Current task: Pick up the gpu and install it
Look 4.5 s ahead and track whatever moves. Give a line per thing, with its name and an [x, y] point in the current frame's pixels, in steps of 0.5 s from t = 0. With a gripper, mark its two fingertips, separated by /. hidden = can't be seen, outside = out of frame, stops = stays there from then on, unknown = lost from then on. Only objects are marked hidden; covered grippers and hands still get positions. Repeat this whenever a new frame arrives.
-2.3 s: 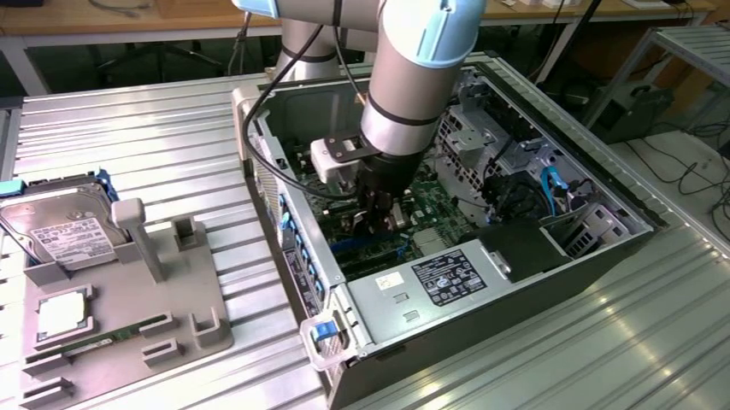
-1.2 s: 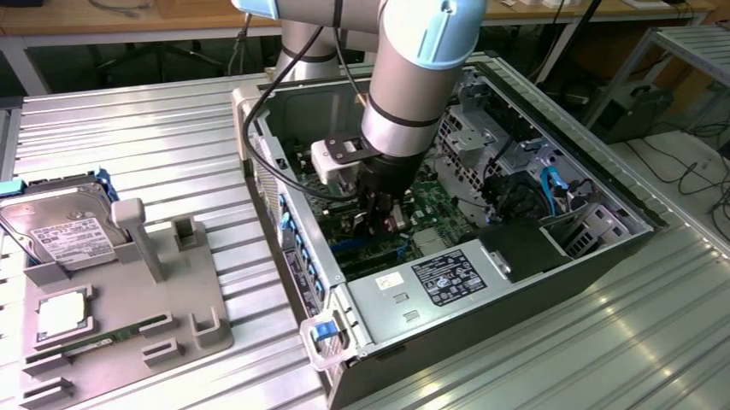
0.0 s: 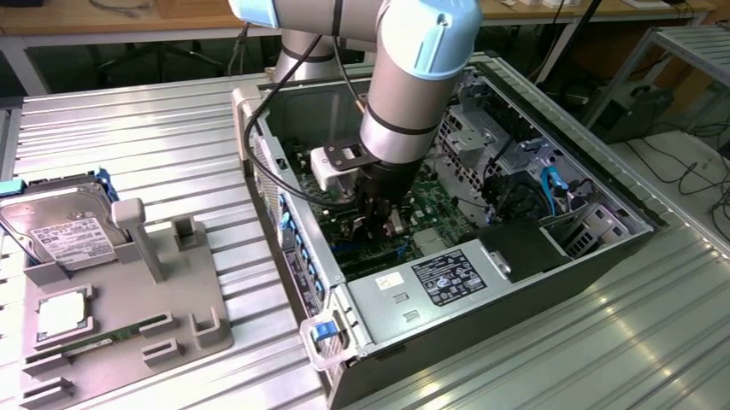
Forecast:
gripper: [361, 230]/[366, 240] [361, 229]/[366, 239] [361, 229]/[366, 239] [361, 229]/[366, 239] [359, 232]/[364, 242] [359, 232]/[364, 242] [358, 231]/[364, 241] [360, 221]/[367, 235] [363, 209]/[370, 223] [364, 202]/[372, 217]

